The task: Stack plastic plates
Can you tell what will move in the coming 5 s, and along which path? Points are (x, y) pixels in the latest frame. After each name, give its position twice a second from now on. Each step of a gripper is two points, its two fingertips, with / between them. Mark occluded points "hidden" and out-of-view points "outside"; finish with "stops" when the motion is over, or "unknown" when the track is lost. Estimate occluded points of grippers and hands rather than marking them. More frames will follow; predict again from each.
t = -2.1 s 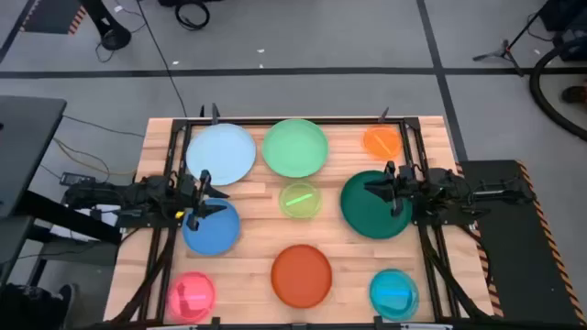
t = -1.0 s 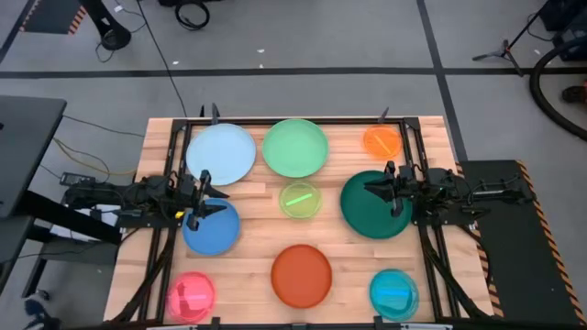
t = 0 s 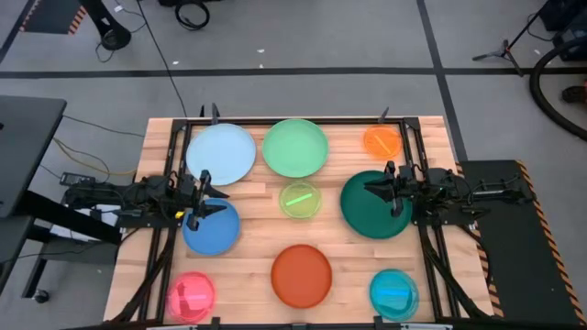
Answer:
robot's left gripper: (230, 197)/(227, 208) (228, 195)/(226, 206) (223, 199)/(220, 211) (288, 196)/(288, 207) (280, 207)/(282, 215) (273, 170)/(275, 180) (269, 178)/(270, 188) (269, 154)/(273, 168) (279, 163)/(279, 179) (277, 166)/(276, 176) (282, 164)/(282, 166)

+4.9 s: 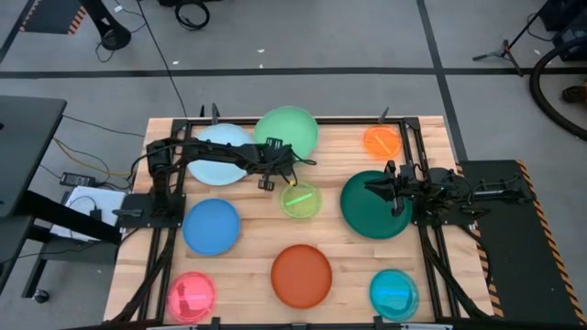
light green plate: (286, 135) (329, 148) (325, 190) (303, 195) (300, 191) (282, 203) (276, 209) (277, 204) (280, 201) (293, 188) (306, 175)
robot's left gripper: (277, 164)/(277, 165) (311, 180)/(311, 181) (306, 219)/(305, 220) (285, 227)/(284, 228) (280, 220)/(279, 221) (266, 232)/(266, 233) (260, 239)/(259, 240) (262, 232)/(261, 233) (264, 233)/(264, 234) (270, 225)/(269, 229) (254, 214)/(254, 229)
robot's right gripper: (365, 185)/(365, 183) (365, 185)/(365, 182) (376, 174)/(374, 173) (380, 163)/(379, 161) (352, 191)/(351, 189) (323, 234)/(318, 221) (309, 234)/(306, 221) (306, 240)/(301, 226) (302, 226)/(299, 218) (304, 224)/(303, 223) (309, 208)/(309, 207)

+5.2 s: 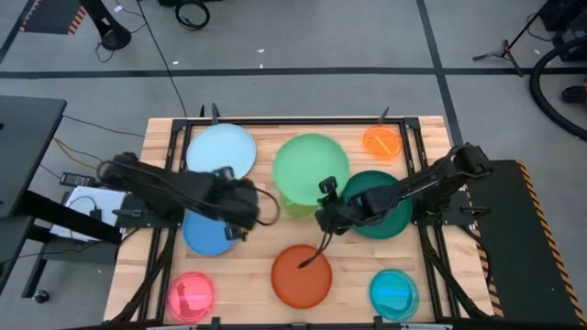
light green plate: (311, 170) (344, 181) (377, 192) (377, 196) (376, 200) stops
robot's left gripper: (238, 194)/(243, 211) (224, 165)/(232, 180) (224, 172)/(231, 187) (228, 210)/(234, 224) (236, 224)/(241, 239) (225, 241)/(233, 253) (228, 249)/(237, 263) (226, 257)/(234, 271) (219, 261)/(225, 275) (217, 254)/(222, 265) (216, 251)/(218, 258)
robot's right gripper: (319, 201)/(319, 200) (364, 207)/(364, 206) (369, 221)/(369, 219) (371, 230)/(372, 221) (366, 236)/(366, 225) (362, 233)/(363, 222) (359, 230)/(360, 219) (357, 227)/(358, 216) (354, 231)/(355, 220) (348, 232)/(349, 221) (343, 225)/(344, 215)

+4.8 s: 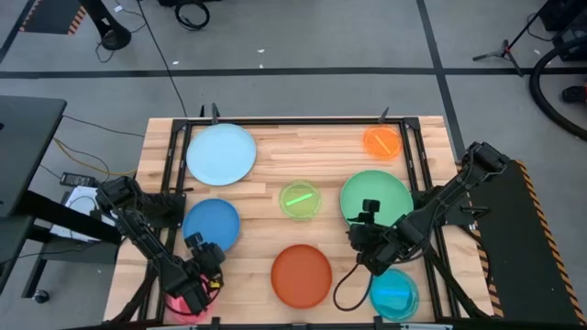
medium blue plate: (211, 226) (207, 228) (244, 227) (281, 226) (294, 227) (299, 231) (299, 230) (300, 222) (314, 210) (351, 190) (366, 190)
robot's left gripper: (216, 250)/(220, 260) (217, 254)/(217, 254) (260, 256)/(260, 256) (288, 253)/(288, 254) (288, 260)/(288, 261) (291, 262)/(291, 263) (293, 247)/(294, 256) (278, 240)/(281, 259) (251, 220)/(258, 238) (250, 209)/(258, 227) (247, 209)/(252, 226)
robot's right gripper: (347, 232)/(348, 220) (332, 225)/(332, 215) (318, 254)/(312, 245) (321, 250)/(313, 239) (320, 244)/(310, 230) (317, 238)/(313, 232) (317, 236)/(316, 235) (320, 233)/(319, 231) (332, 219)/(331, 217) (368, 207)/(367, 205) (379, 208)/(379, 206)

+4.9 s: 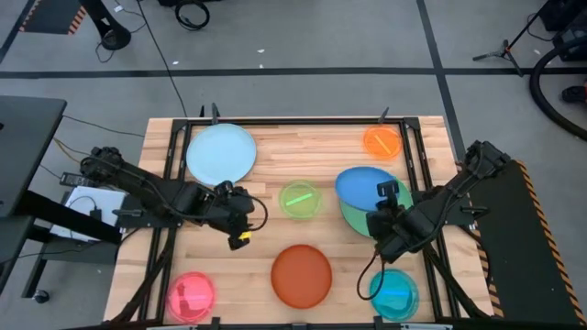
medium blue plate: (366, 189) (367, 192) (371, 192) (372, 198) (372, 197) stops
robot's left gripper: (247, 208)/(253, 225) (244, 212)/(248, 228) (239, 209)/(241, 217) (248, 207)/(250, 214) (257, 220)/(259, 228) (259, 221)/(261, 229) (259, 221)/(262, 229) (259, 231)/(263, 240) (267, 232)/(274, 246) (280, 245)/(286, 260) (281, 254)/(286, 270)
robot's right gripper: (378, 208)/(378, 205) (379, 212)/(378, 210) (384, 207)/(384, 205) (383, 216)/(383, 213) (386, 216)/(385, 211) (390, 214)/(388, 209) (396, 208)/(394, 203) (396, 210)/(394, 202) (393, 209)/(390, 192) (394, 214)/(391, 195) (401, 220)/(396, 201)

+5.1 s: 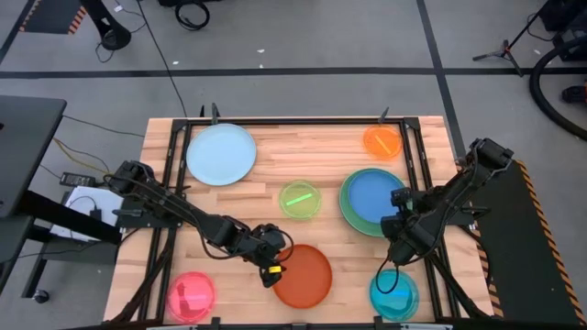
rust red plate: (301, 276) (301, 276) (301, 276) (301, 276) (301, 276) (299, 275) (308, 254) (358, 203) (376, 196) stops
robot's left gripper: (281, 254)/(286, 270) (284, 248)/(290, 264) (279, 255)/(285, 271) (275, 267)/(279, 284) (272, 267)/(276, 284) (274, 268)/(277, 287) (262, 238)/(265, 258) (237, 206)/(246, 222) (236, 206)/(245, 221) (240, 213)/(249, 229) (271, 235)/(276, 254)
robot's right gripper: (400, 219)/(395, 200) (389, 217)/(385, 199) (370, 242)/(365, 223) (359, 276)/(347, 258) (343, 293)/(330, 284) (329, 281)/(321, 275) (327, 271)/(326, 271) (366, 221)/(366, 220) (380, 224)/(380, 221) (375, 246)/(374, 233) (375, 242)/(374, 232)

